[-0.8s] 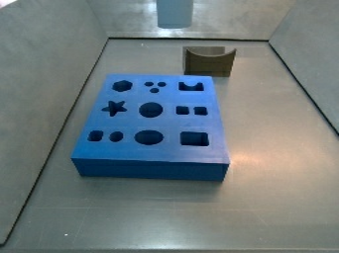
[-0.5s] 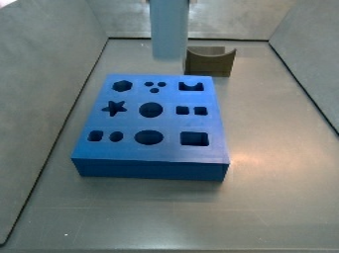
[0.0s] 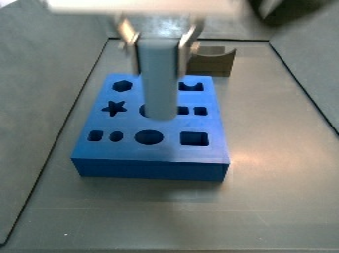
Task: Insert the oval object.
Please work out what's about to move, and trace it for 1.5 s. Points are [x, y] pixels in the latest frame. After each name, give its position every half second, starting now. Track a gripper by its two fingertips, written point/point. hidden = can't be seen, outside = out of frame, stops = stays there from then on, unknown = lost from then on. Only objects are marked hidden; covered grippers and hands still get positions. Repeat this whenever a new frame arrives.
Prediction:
gray-blue oval peg: [159, 79] [154, 97] [151, 116] [154, 128]
robot gripper: [136, 73]/[181, 77] [133, 94]/[174, 98] [132, 114]/[169, 119] [137, 128]/[171, 133]

